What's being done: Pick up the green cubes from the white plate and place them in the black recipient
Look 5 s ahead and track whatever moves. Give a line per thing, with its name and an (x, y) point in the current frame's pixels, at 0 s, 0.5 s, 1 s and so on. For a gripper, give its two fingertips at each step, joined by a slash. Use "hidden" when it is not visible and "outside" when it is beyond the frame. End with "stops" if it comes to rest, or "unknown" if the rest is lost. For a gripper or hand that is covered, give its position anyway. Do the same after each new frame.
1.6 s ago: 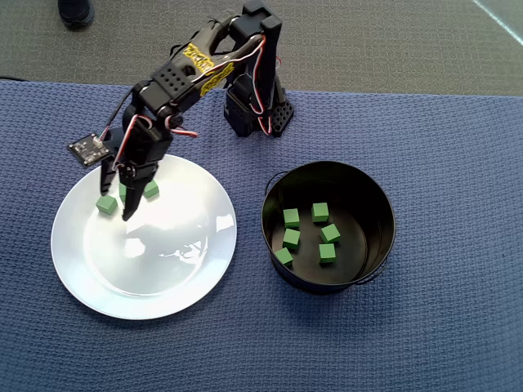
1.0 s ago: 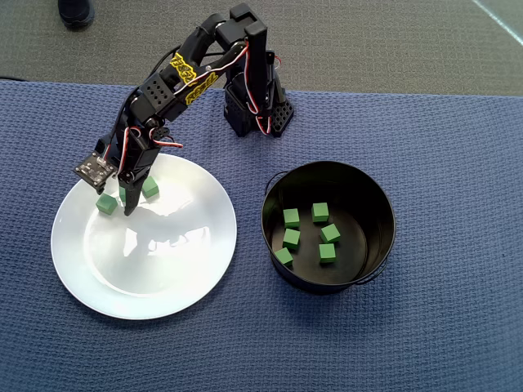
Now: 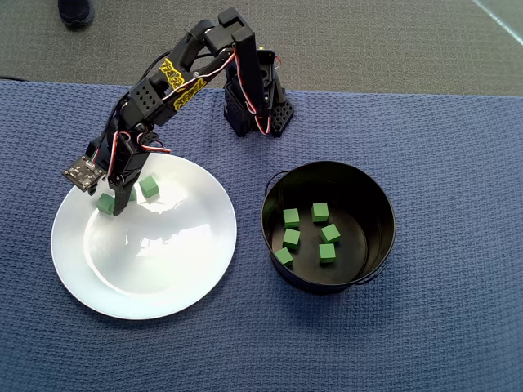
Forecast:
green cube: (106, 204) (129, 197) (152, 190) (188, 194) (243, 213) (299, 232) (307, 238) stops
gripper: (91, 199)/(105, 210) (89, 201)/(92, 203) (116, 200)/(118, 202) (211, 185)/(212, 187) (297, 209)/(299, 211) (312, 217)/(329, 235) (253, 168)/(258, 180) (187, 185)/(186, 198) (187, 194)/(186, 209) (203, 188)/(205, 202) (163, 181)/(168, 197)

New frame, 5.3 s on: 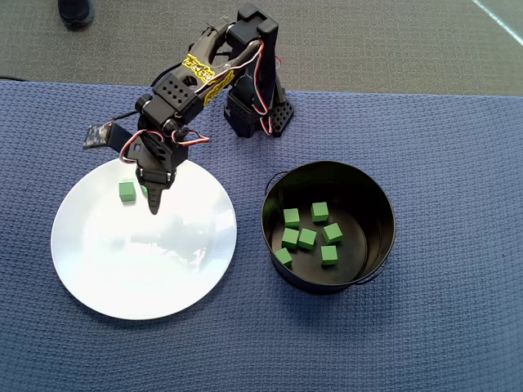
green cube: (149, 187) (149, 187) (149, 187) (149, 187) (149, 187) (145, 187) (149, 178) (199, 189) (260, 206) (320, 222) (315, 220)
gripper: (162, 187)/(158, 204) (143, 180)/(156, 200) (129, 183)/(148, 199) (135, 183)/(152, 200) (144, 183)/(159, 198) (144, 184)/(146, 186) (148, 177)/(150, 179) (203, 175)/(205, 178) (295, 200)/(297, 202) (275, 198)/(294, 218) (138, 193)/(143, 213)

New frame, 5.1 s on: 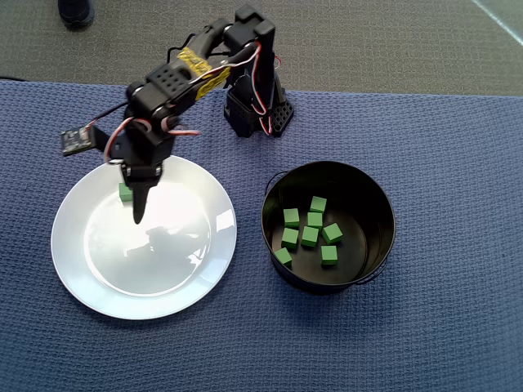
green cube: (127, 191) hidden (127, 191) (127, 191) (127, 191) (127, 191) (131, 188) (160, 181) (264, 191) (312, 210) (316, 222)
gripper: (130, 193)/(134, 216) (135, 192)/(132, 214) (138, 187)/(137, 207) (128, 183)/(131, 203) (126, 183)/(130, 201) (121, 187)/(124, 197) (127, 185)/(128, 188) (158, 181)/(158, 184) (275, 194)/(276, 196) (311, 201)/(326, 219) (256, 185)/(257, 188)

